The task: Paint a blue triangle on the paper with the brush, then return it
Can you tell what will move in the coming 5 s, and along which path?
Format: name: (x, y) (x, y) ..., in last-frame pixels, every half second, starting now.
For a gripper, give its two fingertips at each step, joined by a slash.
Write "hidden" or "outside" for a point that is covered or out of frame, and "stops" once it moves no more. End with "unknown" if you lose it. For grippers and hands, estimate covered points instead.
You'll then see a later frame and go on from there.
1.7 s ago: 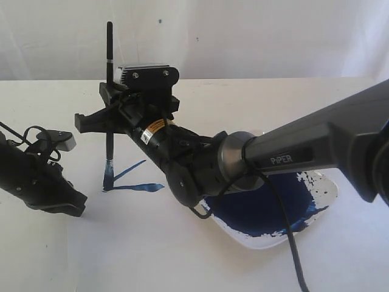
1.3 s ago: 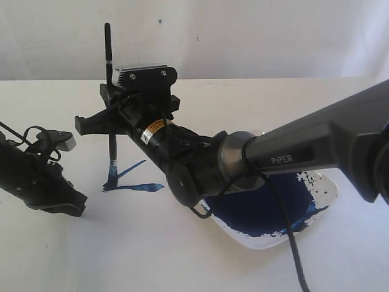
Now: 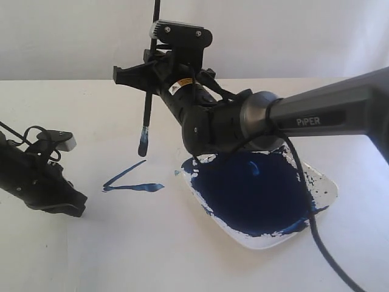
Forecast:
black paintbrush: (151, 74) (151, 83) (150, 87) (149, 92) (147, 100) (147, 106) (147, 101) (149, 76) (151, 81) stops
robot's right gripper: (146, 54)/(153, 55) (146, 62)/(153, 63) (146, 66)/(153, 66) (142, 75)/(149, 74) (139, 80)/(146, 79) (137, 87)/(144, 86) (136, 82)/(143, 81) (143, 52)/(150, 51) (147, 62)/(154, 62) stops

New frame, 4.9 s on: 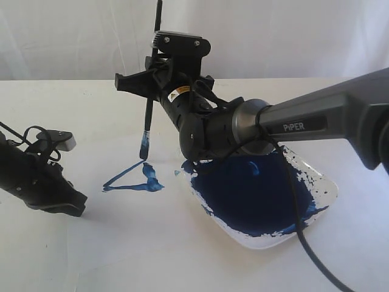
black paintbrush: (151, 81) (153, 88) (150, 92) (158, 72) (227, 77) (301, 93) (292, 129) (284, 152) (284, 163) stops
robot's left gripper: (81, 212)/(83, 213) (81, 212)/(83, 213) (81, 212)/(83, 212) (82, 211)/(84, 211) (74, 148)/(76, 148) (65, 125)/(66, 126) stops
robot's right gripper: (148, 61)/(155, 62) (148, 68)/(155, 68) (143, 73)/(150, 73) (133, 41)/(141, 40) (221, 33)/(229, 34) (313, 58)/(320, 62) (316, 103)/(320, 108) (309, 128)/(313, 134) (306, 143)/(310, 148) (299, 143)/(314, 163) (320, 124)/(330, 129)

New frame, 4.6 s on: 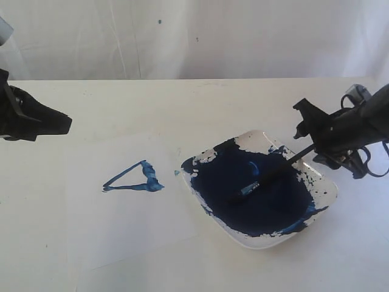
robot's left gripper: (67, 125)/(69, 126) (67, 125)/(69, 126) (67, 126)/(69, 126) (67, 126)/(69, 126) (48, 99)/(50, 100) outside stops
robot's right gripper: (298, 136)/(316, 158) (334, 125)/(336, 126) outside outside outside outside outside outside outside outside outside

